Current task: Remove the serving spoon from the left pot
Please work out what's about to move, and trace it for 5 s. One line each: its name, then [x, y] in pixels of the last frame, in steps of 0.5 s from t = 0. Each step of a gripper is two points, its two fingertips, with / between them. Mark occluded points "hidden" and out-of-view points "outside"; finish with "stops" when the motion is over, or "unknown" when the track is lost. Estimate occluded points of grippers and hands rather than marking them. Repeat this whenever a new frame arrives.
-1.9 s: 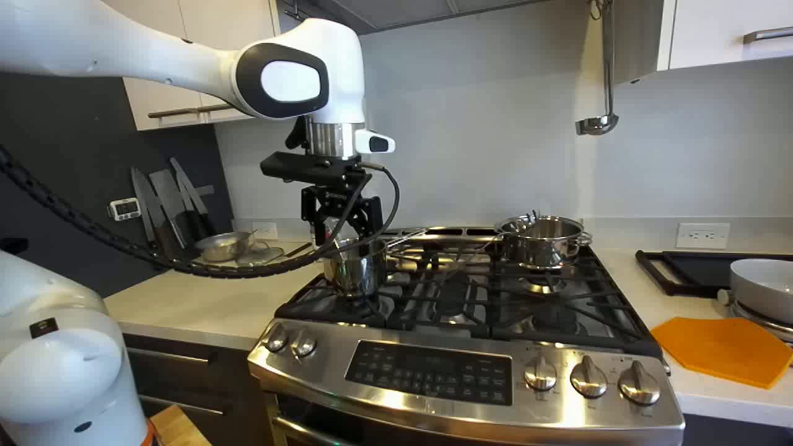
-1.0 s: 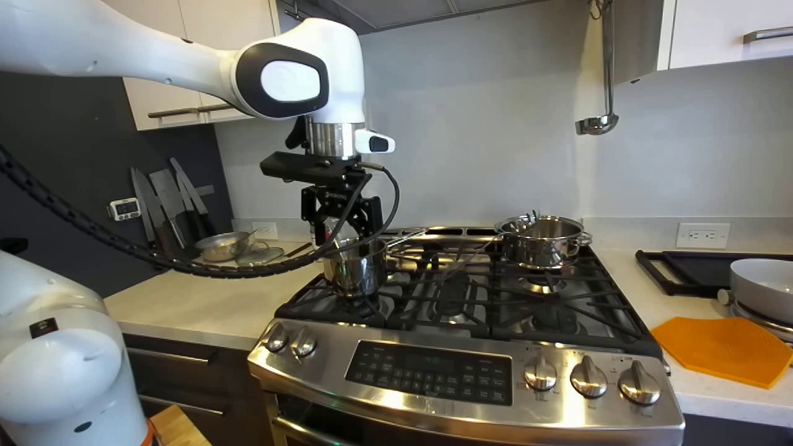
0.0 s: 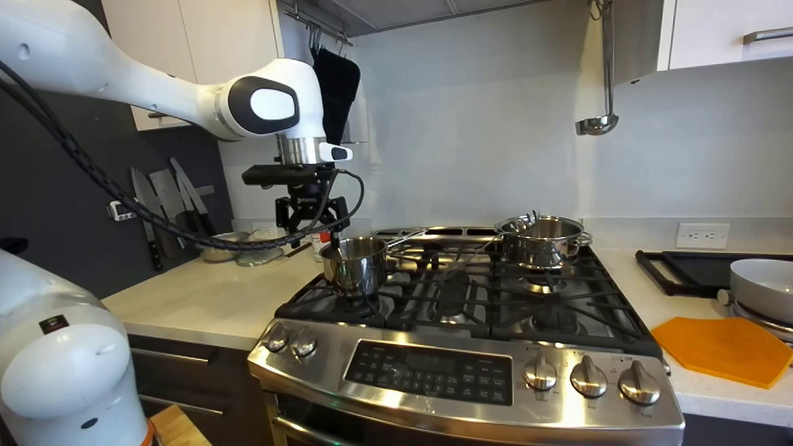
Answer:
gripper: [335, 251]/[298, 249] [333, 241]/[299, 246] [332, 241]/[299, 246] [327, 227]/[296, 239] [332, 213]/[308, 234] [334, 209]/[314, 233] [335, 207]/[315, 231] [335, 203]/[318, 228] [337, 207]/[322, 230] [336, 212]/[328, 226] [333, 211]/[327, 223]

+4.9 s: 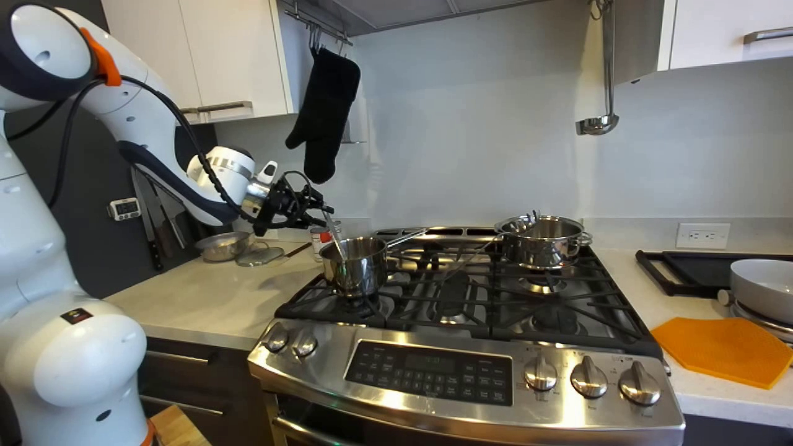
steel serving ladle: [342, 253] [342, 253] [347, 253] [347, 245] [342, 233] [331, 197] [316, 194] [302, 211] [296, 213] [289, 215] [278, 218]
gripper: [334, 211]/[326, 223] [334, 211]/[330, 219] [333, 213]/[332, 215] [330, 211]/[330, 212] [320, 197]/[319, 198] [300, 175]/[300, 176] [278, 180]/[278, 182] [261, 203]/[261, 204] [253, 209]/[252, 210] [251, 209]/[251, 210] [233, 216]/[233, 217]

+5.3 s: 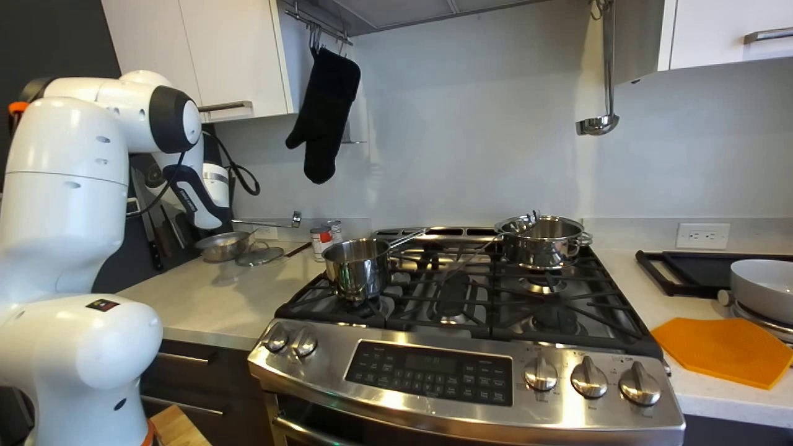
steel serving ladle: [269, 221] [255, 218] [230, 218] [211, 225] [210, 232] [209, 239] [207, 242] [207, 243] [204, 244] stops
gripper: [226, 220]/[226, 221] [211, 221]/[211, 222] [183, 218]/[183, 219] [162, 217]/[162, 218] [163, 220]/[162, 221] [163, 226]/[162, 227] [164, 222]/[160, 232] [167, 214]/[159, 237] [168, 216]/[158, 238] stops

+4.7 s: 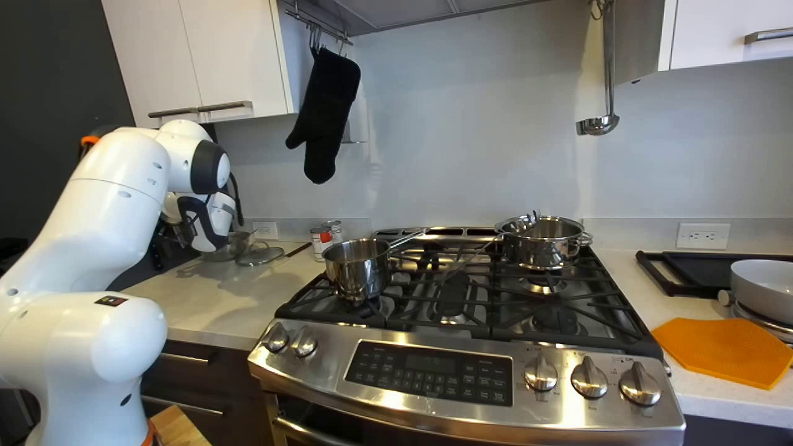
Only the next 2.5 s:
gripper: [171, 215]/[158, 237] [175, 217]/[159, 237] [183, 226]/[162, 245] [204, 228]/[182, 247] [235, 212]/[213, 230] [210, 191]/[183, 207]

